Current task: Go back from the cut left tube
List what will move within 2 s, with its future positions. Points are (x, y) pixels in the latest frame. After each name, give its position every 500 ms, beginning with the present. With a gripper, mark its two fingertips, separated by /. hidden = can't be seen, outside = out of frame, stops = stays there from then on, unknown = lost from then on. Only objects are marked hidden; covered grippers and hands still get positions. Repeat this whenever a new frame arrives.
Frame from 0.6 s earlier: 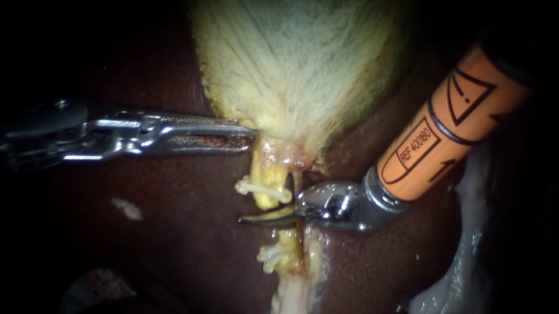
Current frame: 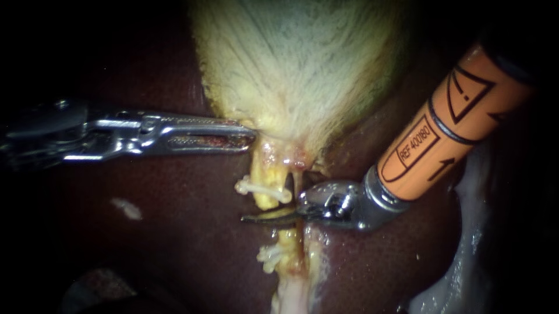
right gripper (scissors): (241, 219)/(242, 217) (245, 234)/(244, 211) (278, 266)/(267, 231) (320, 250)/(309, 207) (363, 222)/(355, 172)

